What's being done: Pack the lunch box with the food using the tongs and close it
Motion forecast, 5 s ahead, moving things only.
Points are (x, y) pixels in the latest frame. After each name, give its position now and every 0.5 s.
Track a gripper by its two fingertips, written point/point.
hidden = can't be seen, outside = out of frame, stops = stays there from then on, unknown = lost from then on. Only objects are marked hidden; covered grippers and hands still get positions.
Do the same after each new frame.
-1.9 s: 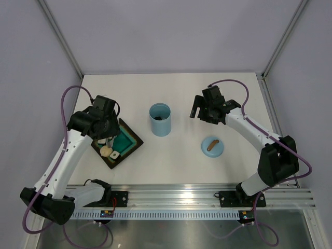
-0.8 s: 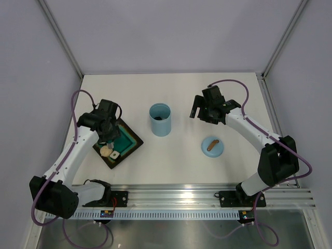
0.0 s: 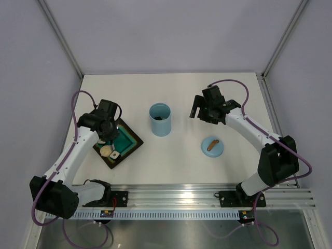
metal tongs: (112, 137) (115, 119) (142, 117) (142, 118) (135, 119) (107, 135) (104, 142) (104, 144) (103, 143) (103, 143) (105, 137)
round beige food piece: hidden (122, 107) (158, 105) (160, 109) hidden hidden hidden hidden hidden hidden hidden
robot's left gripper: (112, 138)/(113, 138) (117, 121)/(118, 121) (143, 118)/(144, 118) (143, 121)/(147, 121) (141, 122)/(146, 122) (108, 129)/(110, 129) (98, 145)/(105, 142) (97, 146)/(108, 143) (96, 147)/(106, 144) (99, 146)/(108, 143) (101, 141)/(108, 139)

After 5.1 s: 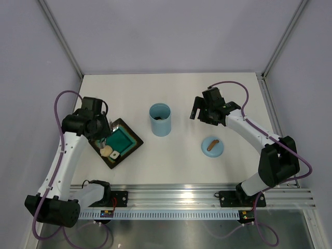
metal tongs: (106, 134) (126, 121) (137, 117) (141, 116) (131, 121) (109, 136) (108, 142) (107, 147) (107, 150) (107, 153) (107, 154)
sushi roll piece: hidden (141, 110) (154, 108) (159, 109) (162, 117) stops
robot's left gripper: (102, 137)/(109, 134) (122, 124)/(128, 123) (134, 119)/(140, 119) (137, 118)/(146, 117) (134, 121)/(136, 121) (103, 136)/(111, 134) (100, 146)/(111, 142) (100, 150)/(111, 146) (102, 153)/(112, 150) (102, 156)/(112, 153) (105, 156)/(109, 154)

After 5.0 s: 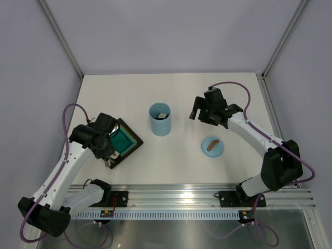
metal tongs: (107, 154) (108, 147) (109, 138) (117, 128) (130, 123) (144, 119) (130, 126) (113, 141) (114, 150) (114, 155) (113, 157)
round beige food piece: hidden hidden (118, 126) (128, 118) (144, 117) (160, 116) stops
robot's left gripper: (105, 156)/(109, 154) (105, 146)/(108, 144) (108, 142)/(112, 141) (122, 123)/(125, 123) (141, 120)/(144, 119) (140, 122)/(148, 120) (122, 126)/(129, 125) (108, 145)/(120, 142) (108, 154)/(120, 150) (109, 159)/(120, 155) (108, 160)/(117, 156)

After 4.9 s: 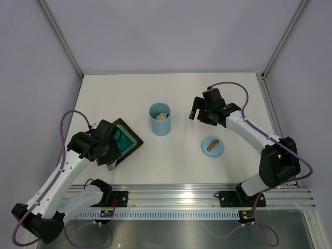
metal tongs: (113, 157) (112, 156) (113, 161) (113, 161) (114, 158) (115, 146) (123, 129) (138, 114) (148, 116) (147, 115) (140, 108)
sushi roll piece: hidden hidden hidden hidden hidden hidden (131, 119) (151, 104) (161, 108) (165, 115) (165, 115)
robot's left gripper: (108, 161)/(118, 157) (104, 161)/(114, 156) (106, 164)/(116, 159) (108, 165)/(119, 161) (111, 165)/(119, 162) (111, 148)/(118, 145) (113, 129)/(120, 127) (139, 116)/(146, 115) (145, 118)/(151, 118) (147, 118)/(151, 117) (140, 109)/(142, 109)

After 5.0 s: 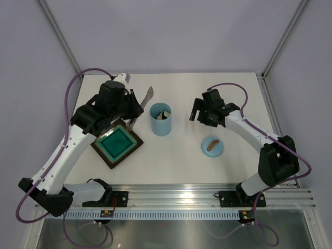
metal tongs: (140, 108) (139, 99) (139, 92) (141, 100) (143, 105) stops
blue lid with brown handle: (213, 147) (213, 147) (213, 147) (213, 147) (213, 147) (213, 147) (213, 147) (201, 142) (192, 140) stops
robot's left gripper: (141, 110)/(142, 110) (130, 95)/(132, 95) (140, 93)/(141, 93) (137, 102)/(146, 100) (134, 104)/(149, 101) (127, 88)/(143, 84) (121, 100)/(138, 95) (120, 100)/(137, 96) (140, 109)/(158, 110) (178, 131)/(194, 137) (187, 134)/(199, 139)
robot's right gripper: (190, 119)/(205, 123) (191, 117)/(206, 121) (195, 118)/(210, 122) (198, 120)/(214, 125) (207, 125)/(224, 130) (212, 136)/(227, 142) (210, 140)/(219, 144) (198, 137)/(203, 138) (199, 127)/(213, 133) (233, 123)/(246, 134) (234, 123)/(247, 134)

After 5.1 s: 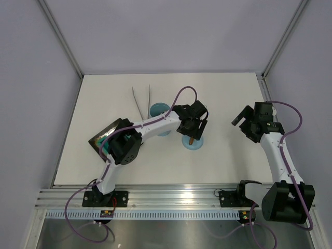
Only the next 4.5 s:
blue lid with brown handle: (192, 140) (193, 140) (193, 138) (183, 109) (165, 104) (161, 106) (159, 108) (157, 111) (159, 111) (161, 111)
robot's left gripper: (186, 134)/(198, 139) (191, 135)/(198, 138) (194, 135)/(195, 135) (180, 102)/(180, 102) (163, 99)/(163, 99) (160, 102)/(160, 102) (159, 103)/(160, 103) (157, 107)/(157, 107) (159, 107)/(159, 107) (161, 107)/(161, 107)

